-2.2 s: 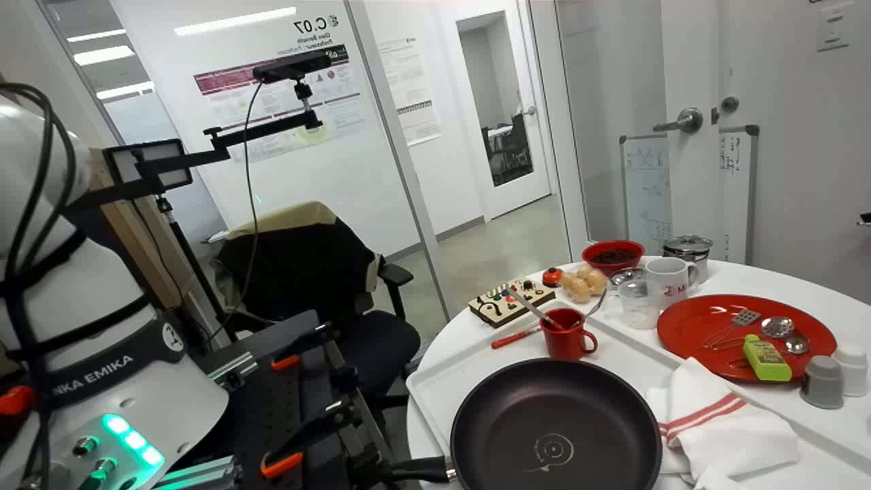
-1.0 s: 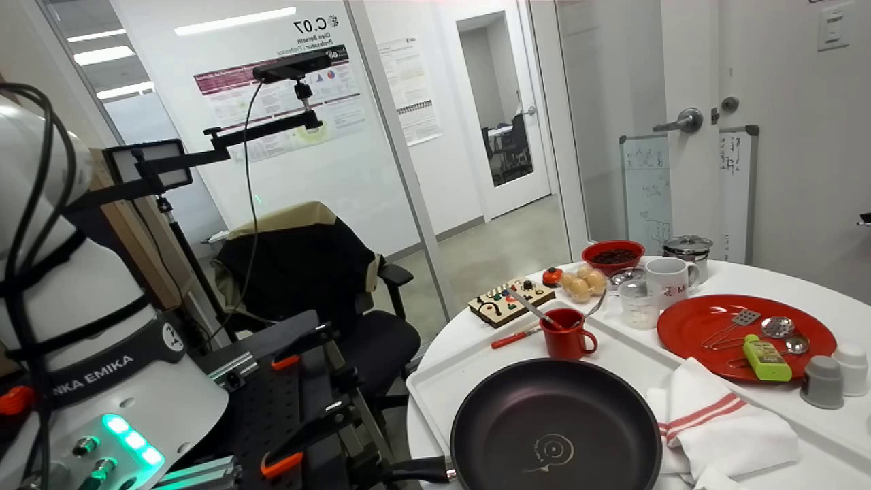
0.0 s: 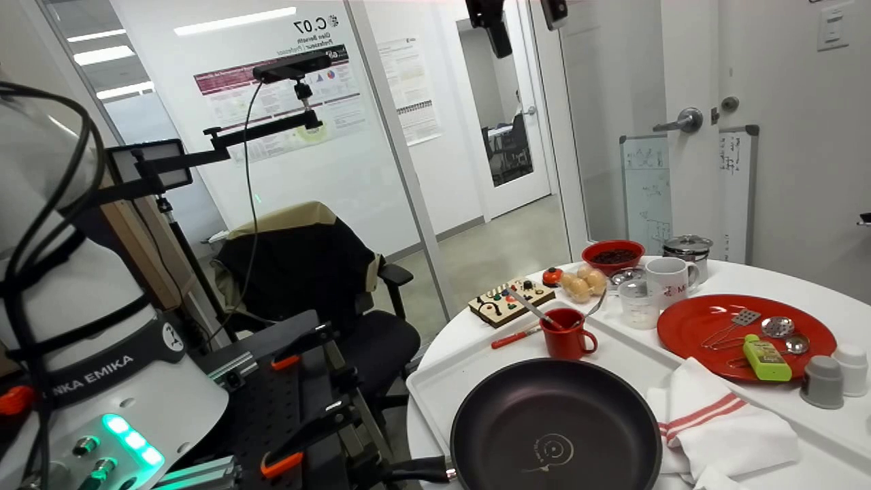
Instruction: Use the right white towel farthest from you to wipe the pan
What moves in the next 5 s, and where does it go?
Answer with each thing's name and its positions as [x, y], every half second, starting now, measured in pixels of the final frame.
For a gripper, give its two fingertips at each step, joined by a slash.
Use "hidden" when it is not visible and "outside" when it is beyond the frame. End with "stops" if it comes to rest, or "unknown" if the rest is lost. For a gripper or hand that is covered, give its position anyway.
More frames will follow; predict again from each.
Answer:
gripper: [562, 27]/[511, 56] [623, 100]/[568, 114] [665, 163]/[608, 164] [717, 226]/[653, 211] [727, 287]/[663, 261] [746, 334]/[681, 301] [771, 342]/[703, 307] [771, 341]/[703, 306] [768, 352]/[701, 315] [755, 384]/[692, 344] [759, 422]/[696, 378]

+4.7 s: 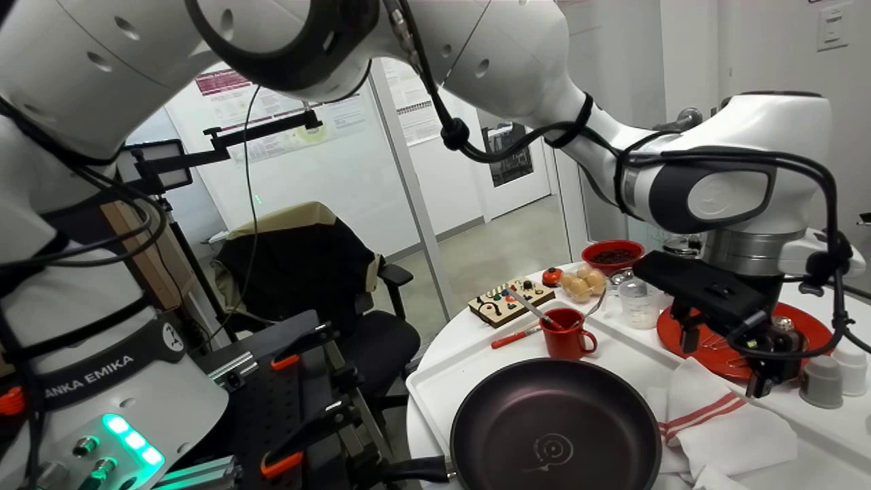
gripper: [753, 395]/[691, 355] [767, 438]/[702, 391] [766, 467]/[700, 416] [752, 449]/[686, 404] [735, 450]/[673, 407] [758, 470]/[690, 424] [762, 472]/[694, 425] [749, 463]/[685, 419] [741, 462]/[694, 430] [725, 453]/[716, 447] [730, 450]/[725, 446]

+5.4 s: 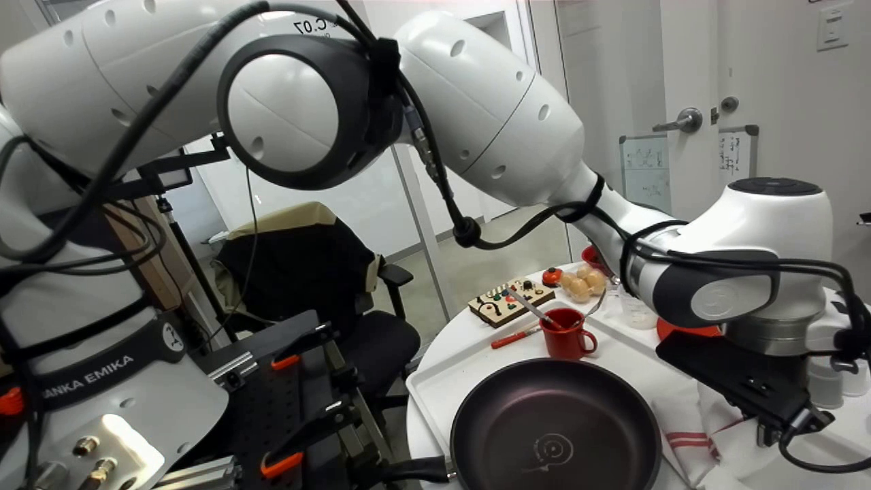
white towel with red stripes: [724, 430] [718, 428] [712, 425] [696, 422] [639, 415] [584, 433] [513, 439] [520, 435] [543, 438] [565, 449] [568, 449]
gripper: [762, 443]/[756, 439] [784, 429]/[778, 426] [753, 408]/[747, 405] [697, 380]/[691, 378] [619, 369]/[614, 367] [554, 391]/[550, 390] [500, 402]/[496, 401] [478, 392]/[474, 392] [535, 396]/[531, 396] [558, 413]/[553, 412] [563, 416]/[559, 415]

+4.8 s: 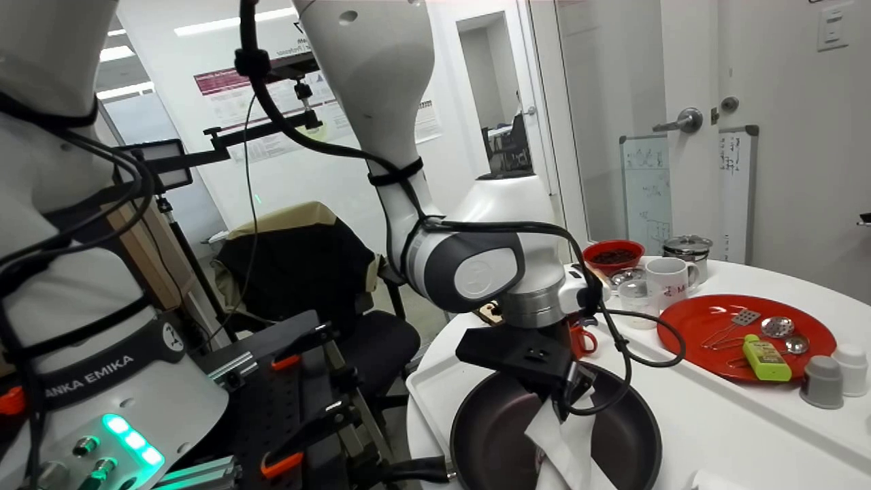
white towel with red stripes: [566, 449] [570, 448] [570, 448] [571, 448] [571, 448] [575, 448] [581, 449] [602, 459] [620, 477] [609, 482] [570, 464]
black frying pan: [551, 437] [551, 437] [551, 437] [551, 437] [551, 437] [552, 437] [552, 437] [562, 440] [579, 447] [574, 447] [560, 442]
gripper: [560, 417]/[556, 415] [568, 416]/[563, 414] [569, 416]/[564, 415] [569, 416]/[564, 415] [569, 416]/[565, 414] [571, 421]/[566, 419] [588, 438]/[584, 437] [622, 449]/[618, 447] [653, 489]/[647, 487] outside/[640, 489] [582, 457]/[578, 457]

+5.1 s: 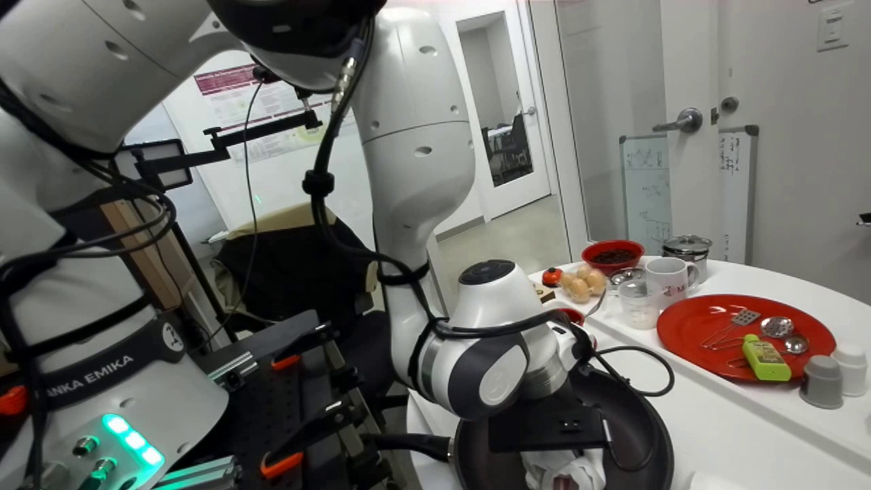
white towel with red stripes: [565, 461] [528, 435] [506, 427] [499, 447] [500, 476] hidden hidden hidden hidden hidden [570, 459]
black frying pan: [558, 441] [547, 434] [541, 430] [545, 435] [563, 444] [583, 453] [602, 461] [602, 461] [602, 461] [598, 459] [595, 456]
gripper: [576, 451]/[571, 452] [533, 416]/[529, 417] [502, 407]/[498, 408] [500, 423]/[497, 424] [508, 472]/[504, 472] outside outside outside outside outside [577, 431]/[573, 431]

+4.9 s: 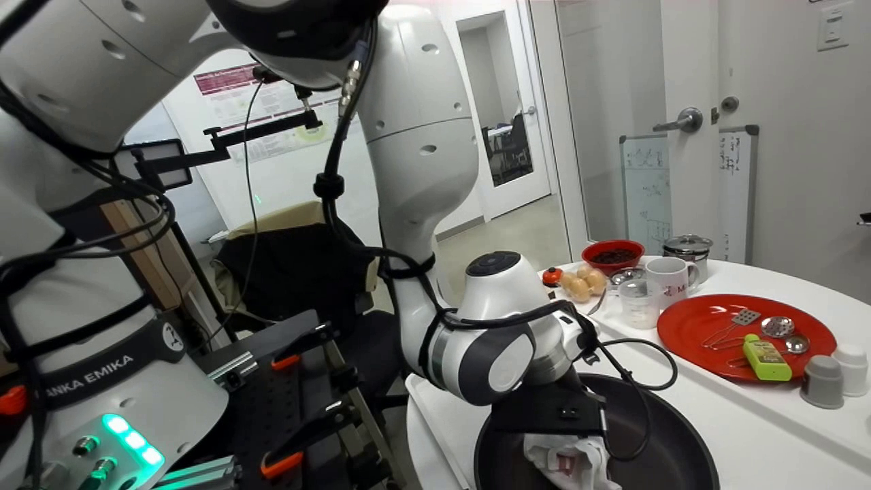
white towel with red stripes: [569, 457] [574, 468] hidden hidden [574, 446] [602, 476] hidden hidden [593, 446] [576, 458] [560, 479]
gripper: [579, 434]/[575, 434] [593, 450]/[588, 449] outside [618, 480]/[613, 479] [582, 425]/[578, 425] [620, 458]/[615, 457] outside [633, 431]/[628, 431] [595, 411]/[590, 411] [573, 426]/[569, 426] [570, 456]/[566, 456]

